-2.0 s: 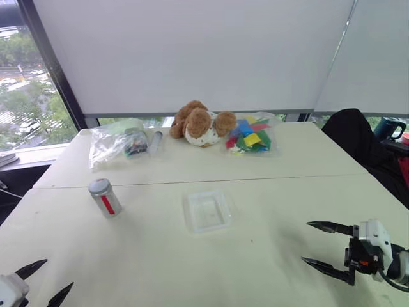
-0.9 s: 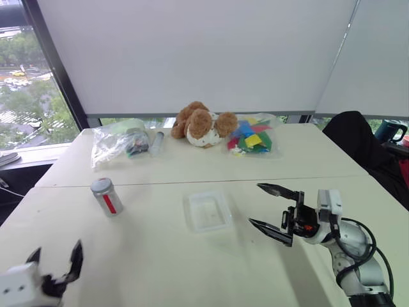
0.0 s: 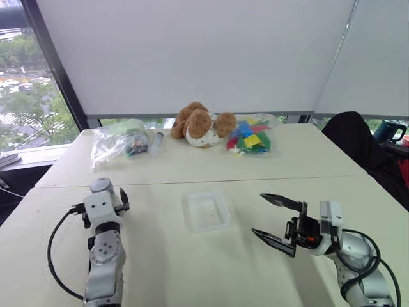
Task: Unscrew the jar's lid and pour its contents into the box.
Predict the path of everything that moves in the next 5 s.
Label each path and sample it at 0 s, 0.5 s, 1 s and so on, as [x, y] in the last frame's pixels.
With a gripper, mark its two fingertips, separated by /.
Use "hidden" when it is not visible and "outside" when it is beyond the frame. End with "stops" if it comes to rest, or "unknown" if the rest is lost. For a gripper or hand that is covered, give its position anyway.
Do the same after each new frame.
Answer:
silver jar with red stripe: [107, 199] [106, 198] [128, 180] [182, 209] [189, 209] [200, 219] [195, 221] [188, 216] stops
round gray jar lid: [101, 186] [101, 185] [121, 168] [180, 192] [187, 193] [199, 203] [195, 204] [186, 199] stops
left gripper: [88, 193]/[121, 187] [95, 195]/[116, 191] [122, 175]/[141, 178] [181, 199]/[194, 215] [187, 199]/[201, 216] [203, 209]/[211, 230] [198, 210]/[206, 231] [189, 204]/[200, 224] stops
right gripper: [259, 194]/[251, 228] [261, 195]/[252, 228] [248, 177]/[238, 205] [176, 166]/[167, 198] [171, 178]/[164, 203] [178, 193]/[183, 219] [178, 192]/[183, 221] [178, 180]/[178, 213] [177, 172]/[174, 205] [175, 173]/[172, 204] [170, 178]/[167, 210]

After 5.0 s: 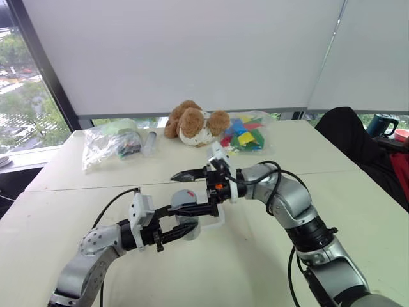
round gray jar lid: [184, 201] [183, 200] [184, 200] [185, 200] [185, 200] [187, 201] [188, 201] [188, 203] [187, 202] [188, 200] [192, 193]
right gripper: [170, 178]/[167, 210] [181, 179]/[181, 211] [204, 175]/[206, 203] [190, 176]/[191, 205] [177, 177]/[176, 207] [208, 174]/[207, 198] [173, 179]/[169, 209] [172, 184]/[169, 214] [175, 182]/[173, 211] [193, 182]/[194, 208] [198, 174]/[204, 199]

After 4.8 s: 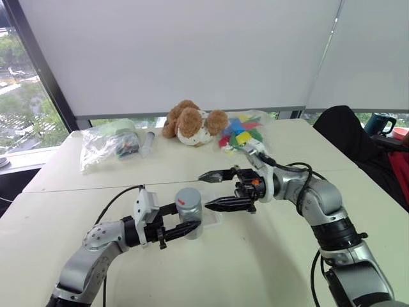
silver jar with red stripe: [190, 215] [191, 214] [191, 214] [189, 213] [179, 209] [170, 196] [172, 182] [185, 172] [191, 170] [176, 172] [103, 203]
round gray jar lid: [189, 198] [197, 184] [205, 170] [230, 171] [290, 207] [304, 214] hidden hidden hidden hidden hidden
left gripper: [190, 204]/[201, 222] [191, 204]/[202, 222] [192, 204]/[203, 221] [190, 203]/[201, 220] [180, 200]/[191, 217] [171, 188]/[179, 204] [175, 173]/[178, 186] [188, 166]/[192, 170] [193, 168]/[200, 168] [183, 175]/[180, 164] [97, 202]/[114, 197]
right gripper: [198, 178]/[204, 205] [199, 168]/[203, 190] [199, 158]/[203, 175] [221, 162]/[221, 175] [289, 195]/[277, 205] [286, 196]/[274, 216] [263, 195]/[255, 223] [259, 195]/[250, 222] [260, 193]/[249, 218] [260, 190]/[249, 215] [254, 190]/[247, 222]

